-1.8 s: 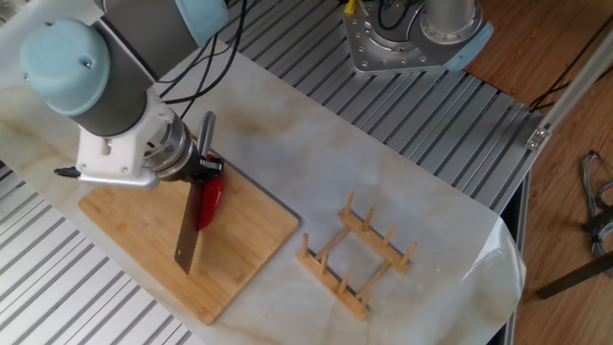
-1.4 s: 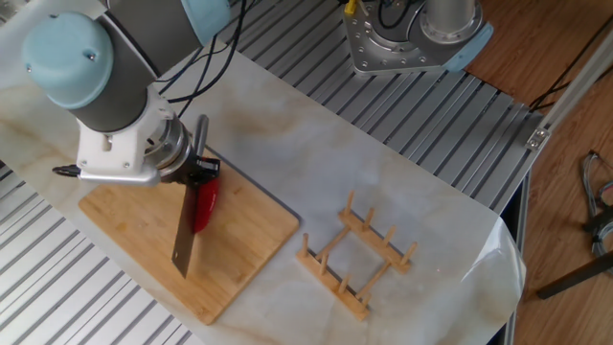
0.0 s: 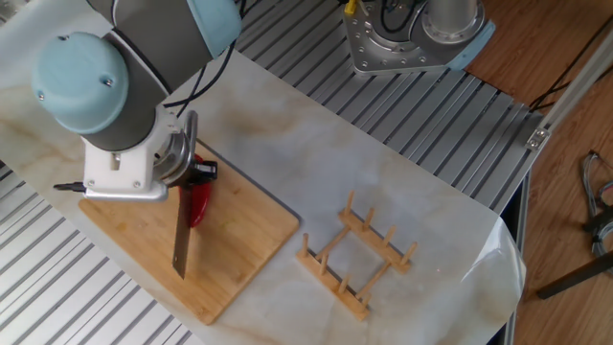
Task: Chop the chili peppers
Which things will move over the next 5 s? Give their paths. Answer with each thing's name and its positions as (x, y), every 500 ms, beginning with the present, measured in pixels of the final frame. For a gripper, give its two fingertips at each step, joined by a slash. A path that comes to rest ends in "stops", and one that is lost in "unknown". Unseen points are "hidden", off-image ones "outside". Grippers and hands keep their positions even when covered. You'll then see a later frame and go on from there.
steel cleaver: (186, 202) (186, 201) (181, 195) (178, 183) (177, 177) (178, 177) (181, 181) (182, 184) (181, 186) stops
red chili pepper: (197, 191) (198, 190) (194, 191) (192, 191) (190, 190) (190, 190) (190, 191) (191, 192) (189, 195) (187, 196) (183, 195)
gripper: (189, 183)/(188, 183) (192, 183)/(191, 183) (184, 174)/(184, 174) (178, 164)/(177, 164) (178, 156)/(178, 156) (180, 158)/(179, 158) (183, 163)/(183, 163) (185, 165)/(184, 166) (185, 170)/(184, 170) (182, 171)/(182, 171) (178, 173)/(178, 173)

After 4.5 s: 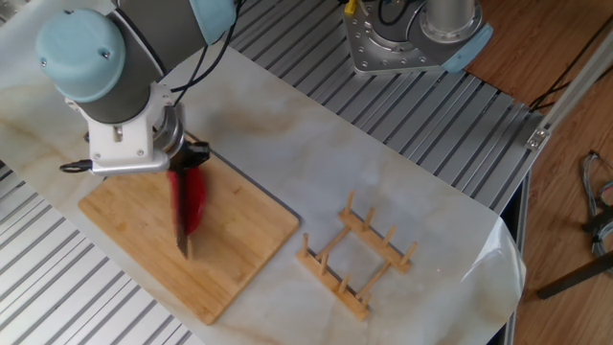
steel cleaver: (180, 188) (177, 186) (174, 185) (173, 183) (174, 189) (176, 195) (176, 201) (177, 204) (177, 200) stops
red chili pepper: (187, 196) (183, 195) (180, 193) (178, 192) (180, 197) (181, 203) (183, 209) (185, 213) (184, 206) (184, 196) (185, 199)
gripper: (183, 171)/(182, 171) (179, 172)/(178, 172) (176, 172)/(176, 172) (174, 166)/(173, 166) (175, 171)/(174, 171) (180, 184)/(179, 184) (181, 189)/(180, 189) (181, 188)/(180, 188) (181, 183)/(180, 183) (177, 176)/(177, 176) (181, 182)/(181, 182)

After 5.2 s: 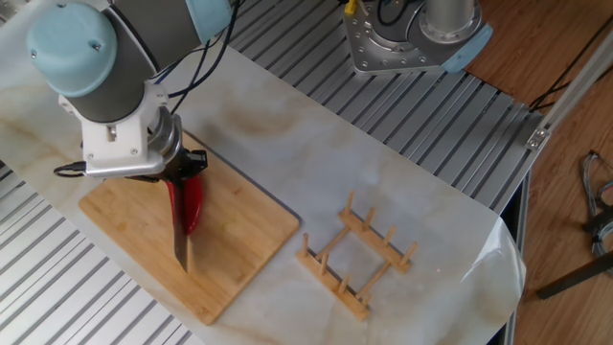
steel cleaver: (179, 199) (180, 204) (181, 206) (173, 205) (172, 202) (171, 199) (171, 197) (179, 202) (177, 199) (172, 193) (172, 186)
gripper: (182, 183)/(181, 183) (183, 186)/(182, 186) (185, 186)/(184, 186) (176, 185)/(175, 185) (163, 180)/(162, 180) (165, 178)/(165, 178) (175, 177)/(175, 177) (185, 183)/(184, 183) (180, 179)/(180, 179) (174, 172)/(173, 172) (176, 165)/(175, 165)

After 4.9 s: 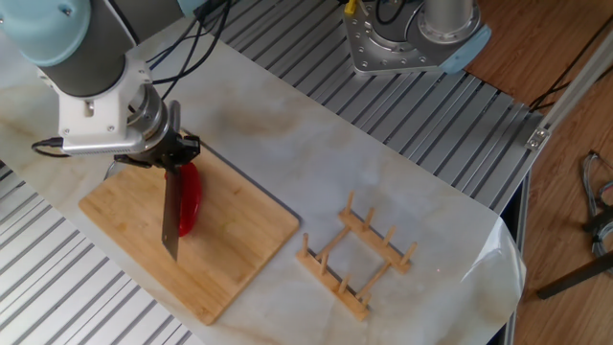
steel cleaver: (172, 189) (171, 176) (171, 174) (172, 175) (177, 180) (178, 182) stops
gripper: (175, 169)/(175, 169) (176, 160)/(175, 160) (173, 154)/(173, 154) (177, 156)/(176, 156) (182, 161)/(181, 161) (185, 163)/(185, 163) (186, 163)/(185, 163) (185, 164)/(184, 164) (187, 166)/(186, 166) stops

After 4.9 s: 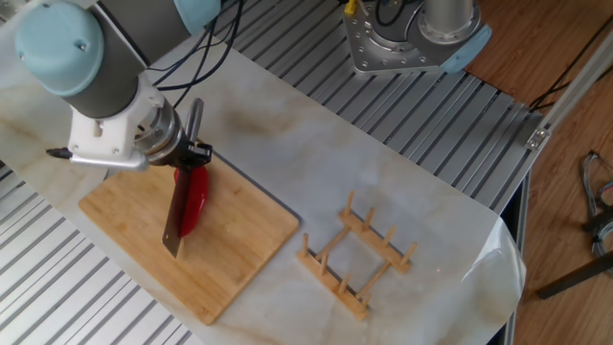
steel cleaver: (181, 185) (182, 186) (181, 185) (179, 184) (178, 186) (178, 191) (178, 195) (179, 198) (178, 201) (178, 206) (177, 209)
red chili pepper: (191, 198) (191, 198) (188, 198) (185, 197) (183, 198) (183, 201) (184, 204) (185, 207) stops
gripper: (189, 167)/(188, 167) (189, 170)/(188, 170) (186, 169)/(186, 169) (183, 164)/(182, 164) (183, 167)/(182, 167) (184, 172)/(183, 172) (184, 179)/(183, 179) (185, 182)/(184, 182) (184, 187)/(184, 187) stops

